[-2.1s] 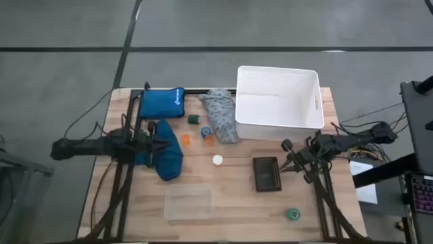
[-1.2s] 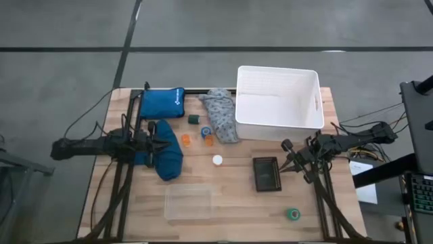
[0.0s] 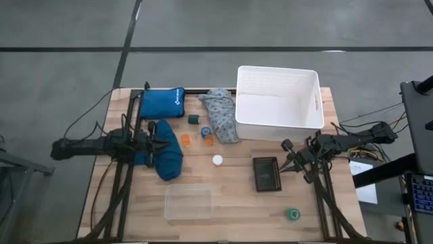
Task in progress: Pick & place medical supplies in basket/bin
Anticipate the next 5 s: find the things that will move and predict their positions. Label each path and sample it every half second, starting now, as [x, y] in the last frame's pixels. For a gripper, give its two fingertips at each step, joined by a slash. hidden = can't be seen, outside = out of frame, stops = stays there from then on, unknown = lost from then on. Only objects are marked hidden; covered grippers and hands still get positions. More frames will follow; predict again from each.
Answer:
right gripper: [279, 169]/[279, 171] [289, 172]/[290, 174] [297, 174]/[299, 176] [294, 180]/[296, 182] [282, 190]/[284, 192] [284, 198]/[286, 199] [288, 201]/[290, 203] [290, 207]/[293, 209] [290, 216]/[297, 221] [286, 212]/[299, 222] [286, 211]/[299, 221]

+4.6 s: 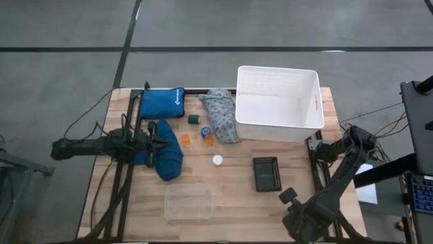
green tape roll: hidden hidden hidden [293, 214] [293, 214] [293, 214] [293, 214] [293, 215] [293, 217] [288, 214] [277, 201]
right gripper: [286, 211]/[299, 222] [286, 211]/[300, 221] [286, 210]/[300, 221] [286, 210]/[300, 221] [286, 210]/[300, 221] [287, 209]/[300, 220] [288, 210]/[298, 219] [288, 211]/[298, 219] [288, 213]/[298, 221] [284, 210]/[293, 218] [272, 196]/[281, 205]

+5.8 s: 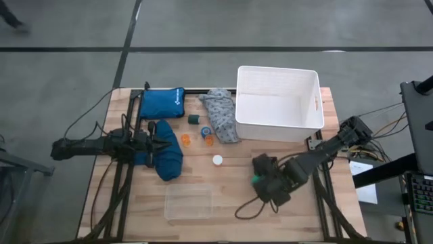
green tape roll: [258, 180] hidden hidden hidden hidden hidden hidden hidden [262, 169] stops
right gripper: [254, 175]/[261, 185] [261, 172]/[267, 182] [264, 168]/[270, 178] [261, 165]/[266, 176] [260, 165]/[265, 175] [260, 163]/[265, 177] [259, 161]/[265, 178] [243, 157]/[246, 176] [227, 138]/[225, 155] [224, 130]/[221, 146] [212, 131]/[208, 146]

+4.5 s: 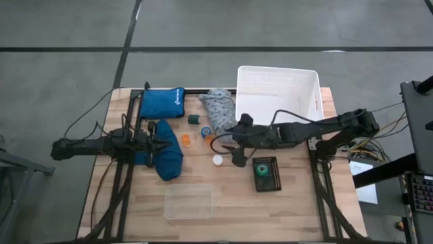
right gripper: [224, 130]/[221, 146] [212, 131]/[208, 146] [195, 121]/[191, 135] [196, 121]/[192, 134] [202, 123]/[198, 136] [204, 123]/[199, 137] [205, 124]/[200, 137] [207, 125]/[202, 138] [206, 125]/[201, 138] [207, 125]/[203, 139] [208, 126]/[204, 139]

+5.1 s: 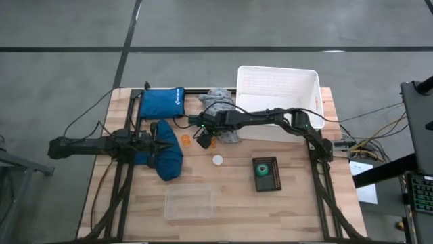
blue tape roll: hidden hidden hidden hidden [206, 130] hidden hidden hidden [264, 178] [264, 181] [263, 183]
right gripper: [208, 126]/[204, 139] [208, 127]/[204, 138] [208, 127]/[204, 138] [207, 126]/[204, 136] [217, 131]/[215, 142] [240, 148]/[241, 159] [255, 166]/[259, 175] [260, 173]/[264, 182] [262, 173]/[266, 182] [262, 176]/[266, 186] [261, 178]/[265, 188]

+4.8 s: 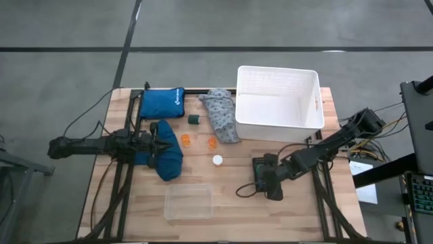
right gripper: [261, 178]/[265, 188] [260, 177]/[266, 189] [252, 170]/[256, 184] [244, 163]/[246, 178] [226, 140]/[225, 155] [204, 121]/[201, 135] [191, 113]/[188, 127] [192, 111]/[189, 125] [194, 112]/[190, 125] [192, 112]/[189, 126] [190, 113]/[186, 127]

